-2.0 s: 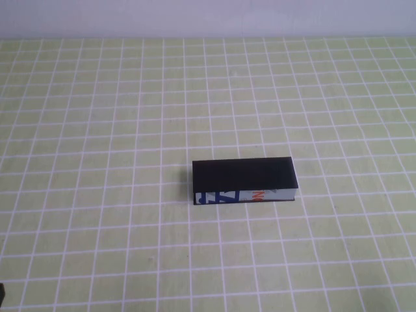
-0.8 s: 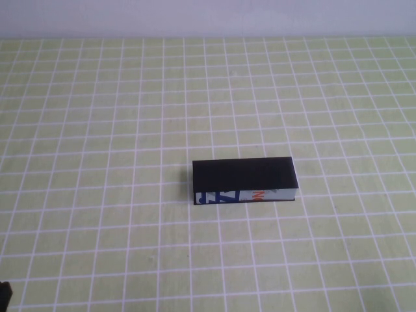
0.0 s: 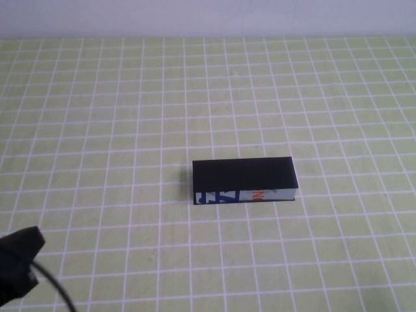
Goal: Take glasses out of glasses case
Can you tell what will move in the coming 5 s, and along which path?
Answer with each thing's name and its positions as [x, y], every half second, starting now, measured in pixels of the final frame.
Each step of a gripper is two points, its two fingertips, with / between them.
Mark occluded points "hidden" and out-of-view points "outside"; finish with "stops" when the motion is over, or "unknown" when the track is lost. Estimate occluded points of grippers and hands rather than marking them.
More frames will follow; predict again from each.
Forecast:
robot's left gripper: [32, 240]/[32, 240] [142, 167]/[142, 167] [213, 137]/[213, 137] [207, 156]/[207, 156] [206, 157]/[206, 157] [206, 158]/[206, 158] [206, 158]/[206, 158] [206, 157]/[206, 157] [206, 158]/[206, 158] [206, 155]/[206, 155] [197, 123]/[197, 123]
robot's right gripper: outside outside outside outside outside [306, 186]/[306, 186] [242, 203]/[247, 190] [241, 198]/[244, 177] [240, 192]/[244, 172] [241, 175]/[242, 172] [239, 165]/[240, 164]

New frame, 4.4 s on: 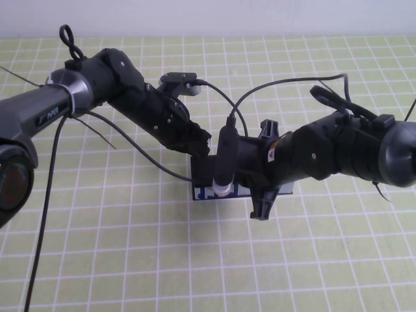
black glasses case with printed side: [242, 176] [242, 176] [242, 176] [241, 177] [241, 178] [239, 180] [238, 181] [240, 173] [242, 166] stops
robot's left gripper: [206, 156]/[206, 156] [204, 141]/[204, 141] [192, 148]/[192, 148] [202, 186]/[202, 186] [206, 169]/[206, 169] [205, 175]/[205, 175] [205, 174]/[205, 174] [205, 174]/[205, 174] [205, 176]/[205, 176] [200, 155]/[200, 155] [175, 142]/[175, 142]
robot's right gripper: [241, 180]/[242, 176] [239, 165]/[240, 164] [239, 165]/[240, 164] [239, 164]/[239, 163] [238, 164]/[238, 163] [230, 160]/[232, 153] [226, 200]/[226, 200] [239, 143]/[239, 143] [244, 150]/[244, 150] [230, 165]/[230, 164] [234, 189]/[239, 171]

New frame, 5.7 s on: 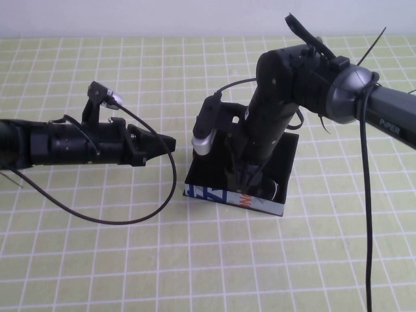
black-framed glasses: [237, 184] [240, 179] [249, 144] [313, 148] [350, 196] [344, 233] [339, 240] stops
robot's left gripper: [174, 144]/[174, 144] [174, 144]/[174, 144] [173, 136]/[173, 136] [158, 97]/[158, 97] [157, 95]/[157, 95] [157, 101]/[157, 101] [143, 89]/[143, 89] [60, 116]/[60, 116] outside outside outside
robot's right gripper: [233, 187]/[238, 170] [236, 188]/[240, 175] [234, 157]/[236, 154] [316, 121]/[320, 118] [343, 209]/[348, 209] [335, 228]/[349, 228] [366, 225]/[380, 224] outside outside outside outside

